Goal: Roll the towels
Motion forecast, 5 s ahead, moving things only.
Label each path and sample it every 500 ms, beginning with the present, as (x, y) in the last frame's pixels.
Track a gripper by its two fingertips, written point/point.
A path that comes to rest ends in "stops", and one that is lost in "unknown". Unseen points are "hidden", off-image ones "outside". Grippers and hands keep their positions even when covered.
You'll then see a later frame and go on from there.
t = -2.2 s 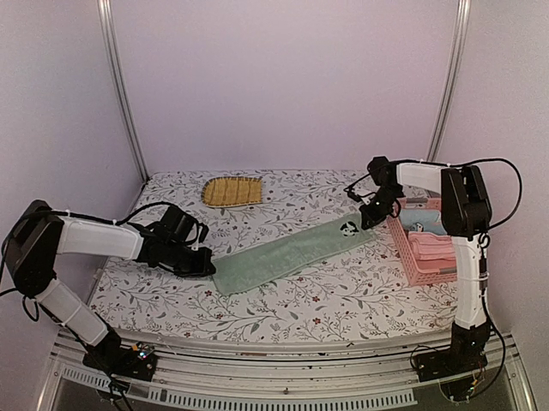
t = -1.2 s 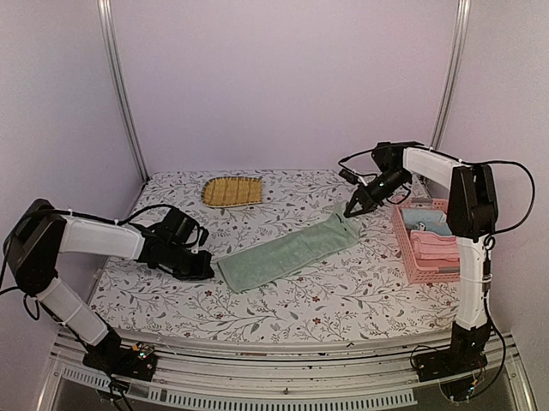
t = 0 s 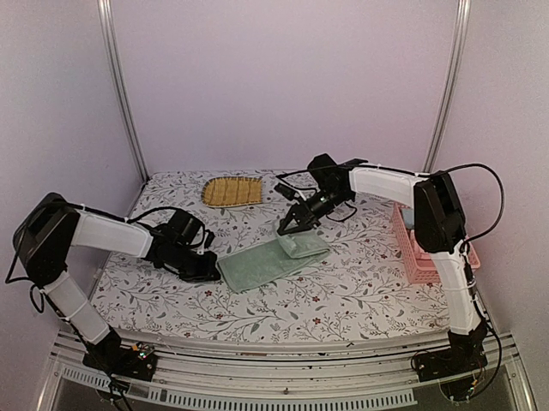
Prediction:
green panda towel: (274, 259) (271, 261) (268, 264) (265, 266) (264, 264) (264, 263) (267, 261) (270, 265) (274, 269) (276, 272) (279, 272)
robot's left gripper: (219, 278)/(219, 278) (222, 276)/(222, 276) (223, 276)/(223, 276) (223, 276)/(223, 276) (223, 276)/(224, 276) (207, 257)/(207, 257) (241, 267)/(242, 267) (236, 270)/(237, 270) (248, 251)/(248, 251) (309, 269)/(309, 269) (320, 288)/(320, 288)
robot's right gripper: (279, 235)/(279, 235) (257, 246)/(257, 246) (244, 255)/(244, 256) (236, 264)/(236, 264) (233, 267)/(238, 269) (255, 237)/(258, 237) (287, 246)/(289, 245) (297, 274)/(299, 271) (310, 251)/(312, 249) (311, 257)/(313, 256) (313, 265)/(315, 264)

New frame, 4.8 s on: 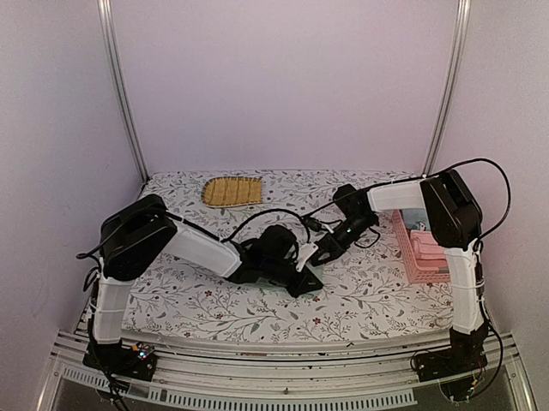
green panda towel: (279, 272) (279, 272) (280, 272) (283, 274) (286, 276) (293, 272) (296, 267) stops
robot's left gripper: (321, 286)/(321, 286) (316, 273)/(317, 273) (320, 295)/(320, 295) (288, 285)/(288, 285) (273, 256)/(273, 256) (300, 245)/(300, 245) (287, 223)/(297, 232) (288, 285)/(294, 301) (290, 295)/(294, 308) (291, 296)/(292, 298) (287, 296)/(287, 297)
robot's right gripper: (313, 265)/(315, 264) (317, 260)/(319, 259) (317, 263)/(319, 262) (320, 285)/(321, 283) (322, 274)/(322, 272) (332, 258)/(332, 254) (339, 229)/(340, 221) (349, 217)/(352, 204) (346, 251)/(346, 244) (345, 270)/(345, 261) (329, 304)/(325, 287)

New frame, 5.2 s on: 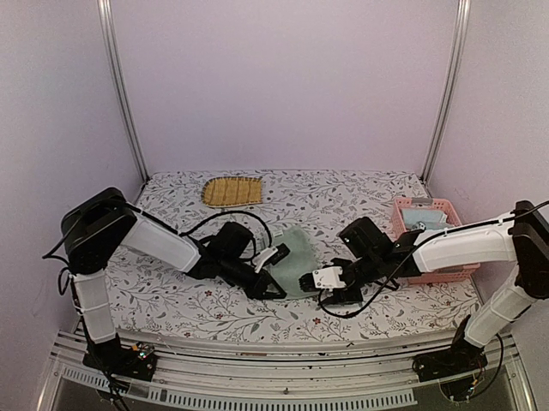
green panda towel: (294, 265) (293, 266) (293, 269) (292, 272) (291, 273) (291, 273) (291, 273) (292, 273) (292, 274) (293, 277) (294, 287)
robot's left gripper: (284, 295)/(284, 296) (283, 298)/(283, 298) (278, 299)/(278, 299) (274, 303)/(275, 302) (276, 295)/(276, 295) (265, 282)/(272, 287) (280, 292)/(284, 304) (289, 294)/(292, 308) (290, 301)/(291, 313) (293, 306)/(293, 308) (292, 324)/(292, 325)
robot's right gripper: (319, 305)/(315, 286) (309, 304)/(306, 293) (303, 298)/(302, 297) (305, 301)/(304, 301) (308, 300)/(308, 300) (305, 299)/(305, 299) (306, 300)/(306, 300) (306, 300)/(306, 300) (306, 300)/(306, 300) (311, 290)/(311, 289) (308, 278)/(310, 277)

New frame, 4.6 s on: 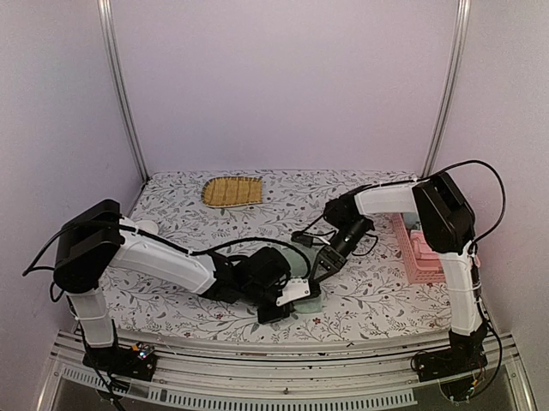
green panda towel: (293, 278) (294, 288) (294, 293) (292, 291) (292, 291) (292, 291) (292, 290) (290, 293) (289, 293) (290, 287) (290, 285)
robot's left gripper: (292, 309)/(292, 311) (292, 324)/(293, 325) (291, 325)/(291, 326) (289, 318)/(289, 318) (289, 318)/(290, 318) (290, 318)/(290, 318) (290, 317)/(290, 317) (284, 313)/(288, 314) (257, 306)/(265, 317) (291, 303)/(295, 319) (289, 305)/(291, 319)
robot's right gripper: (311, 284)/(312, 283) (307, 277)/(309, 276) (331, 222)/(333, 219) (333, 294)/(329, 283) (306, 332)/(301, 318) (303, 328)/(300, 316) (301, 321)/(298, 308) (300, 323)/(299, 320) (300, 316)/(300, 315) (301, 311)/(301, 311) (302, 311)/(302, 311)

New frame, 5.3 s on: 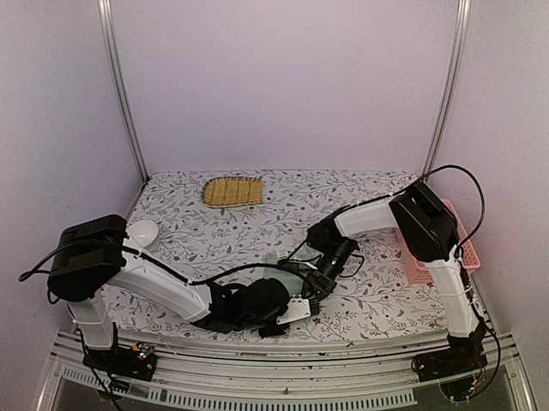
robot's left gripper: (291, 306)/(291, 312) (292, 311)/(292, 315) (291, 316)/(292, 320) (301, 313)/(302, 316) (298, 312)/(299, 313) (293, 315)/(294, 316) (292, 315)/(293, 315) (270, 293)/(271, 294) (275, 293)/(276, 293) (251, 279)/(258, 281) (260, 298)/(268, 315)
robot's right gripper: (302, 311)/(302, 310) (307, 288)/(307, 285) (303, 287)/(305, 285) (310, 241)/(312, 236) (337, 254)/(335, 242) (313, 314)/(308, 300) (303, 319)/(301, 313) (300, 317)/(299, 314) (295, 322)/(294, 320) (297, 312)/(296, 311) (297, 311)/(296, 311)

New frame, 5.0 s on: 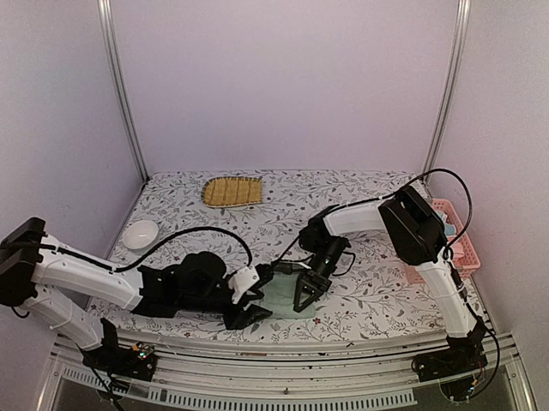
green panda towel: (287, 291) (287, 292) (287, 292) (287, 293) (289, 294) (289, 296) (288, 294) (287, 293) (284, 290) (280, 297) (280, 312)
robot's left gripper: (263, 297)/(271, 314) (279, 305)/(283, 322) (282, 311)/(283, 316) (282, 316)/(283, 321) (289, 318)/(291, 322) (288, 312)/(290, 314) (288, 311)/(289, 311) (288, 311)/(289, 311) (277, 302)/(282, 303) (244, 281)/(255, 289) (227, 311)/(240, 326)
robot's right gripper: (297, 311)/(296, 311) (297, 311)/(296, 311) (300, 305)/(298, 303) (295, 294)/(296, 292) (293, 276)/(294, 272) (335, 223)/(330, 207) (312, 311)/(305, 292) (299, 320)/(294, 307) (290, 311)/(286, 299) (289, 319)/(287, 315) (289, 326)/(288, 324)

